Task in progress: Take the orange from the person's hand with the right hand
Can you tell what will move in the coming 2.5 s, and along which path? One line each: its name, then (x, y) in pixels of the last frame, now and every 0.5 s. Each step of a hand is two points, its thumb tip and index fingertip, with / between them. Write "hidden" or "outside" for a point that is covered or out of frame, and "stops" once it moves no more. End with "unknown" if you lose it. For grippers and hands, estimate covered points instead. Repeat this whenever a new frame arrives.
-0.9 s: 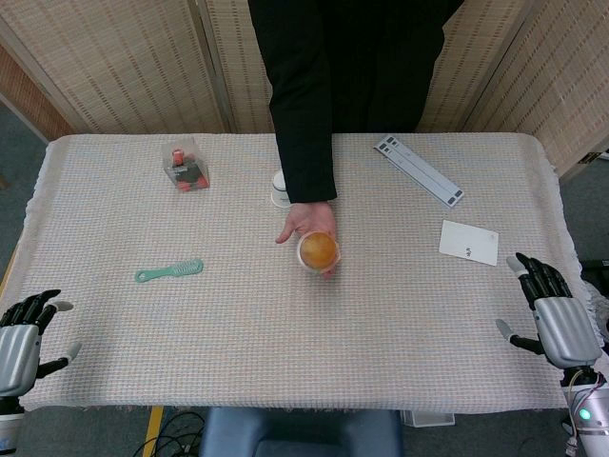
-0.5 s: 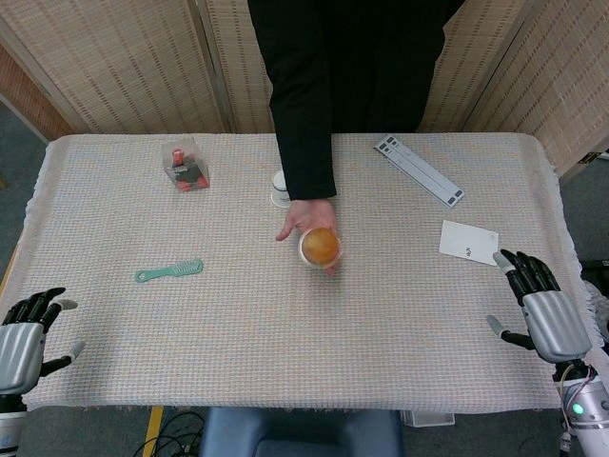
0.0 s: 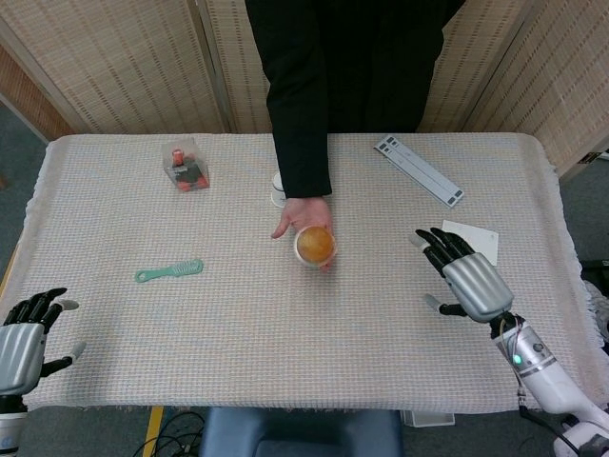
orange in clear plastic cup: (315, 246) (312, 244) (310, 243) (322, 231) (392, 250) (381, 255)
left robot hand: (85, 344)/(78, 305) (69, 348)/(60, 310) (58, 353)/(47, 317) (57, 355)/(48, 318) (71, 351)/(64, 313) (77, 351)/(71, 313)
right robot hand: (425, 296)/(410, 236) (326, 270)/(297, 219) (313, 261)/(285, 215) (323, 247)/(306, 213) (393, 265)/(378, 234) (393, 266)/(373, 228)
person's hand: (272, 237)/(313, 268) (269, 234)/(311, 264) (267, 232)/(308, 261) (263, 228)/(307, 259) (262, 225)/(306, 255) (260, 220)/(303, 251)

